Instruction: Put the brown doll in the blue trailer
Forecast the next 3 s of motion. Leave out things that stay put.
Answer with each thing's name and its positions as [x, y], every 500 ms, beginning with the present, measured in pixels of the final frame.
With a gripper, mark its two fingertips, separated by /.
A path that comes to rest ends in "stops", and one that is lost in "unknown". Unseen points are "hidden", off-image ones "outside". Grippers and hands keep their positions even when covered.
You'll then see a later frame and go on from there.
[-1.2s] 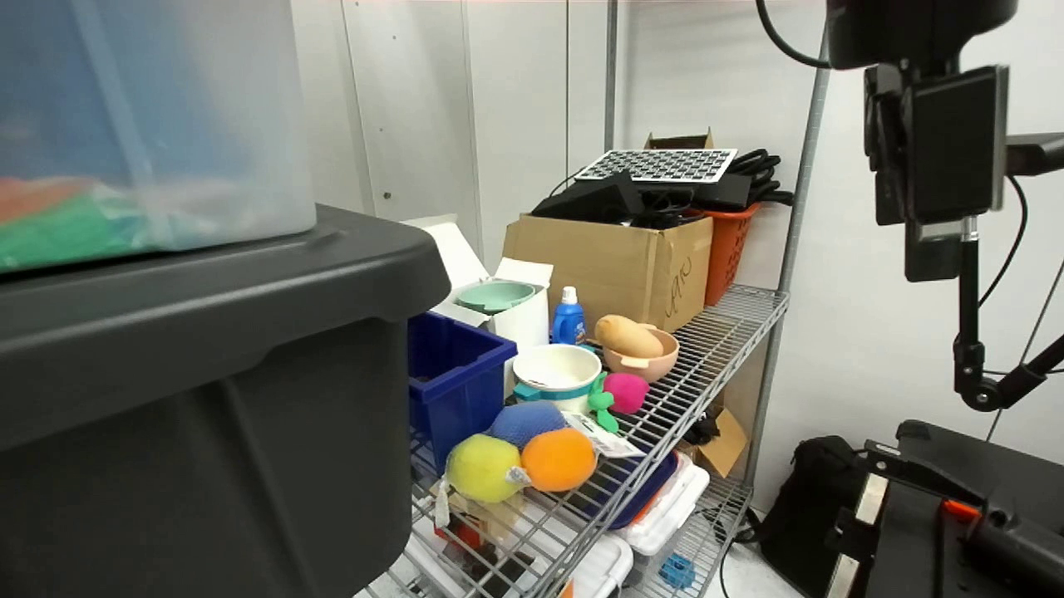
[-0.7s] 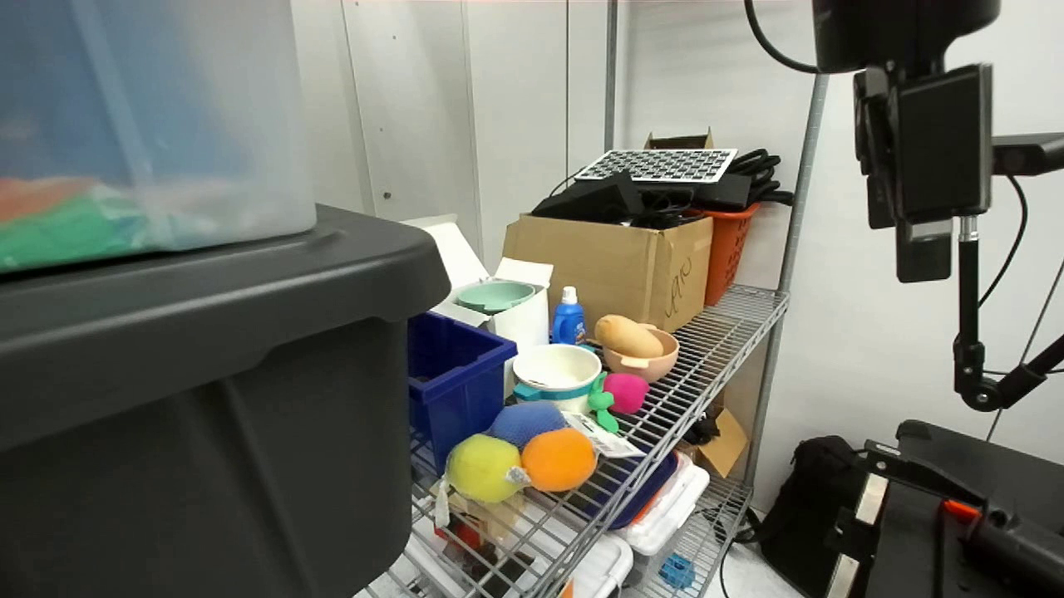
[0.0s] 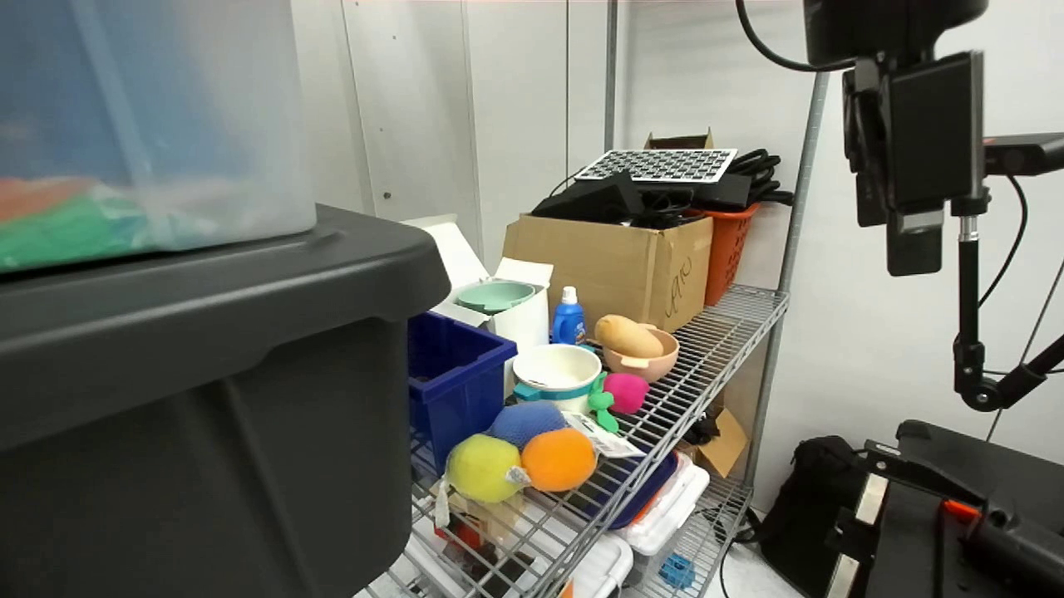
gripper: [878, 227]/[911, 274] [871, 226]/[903, 268] [859, 234]/[883, 256] [818, 238]/[827, 259] [763, 260]/[756, 287] stops

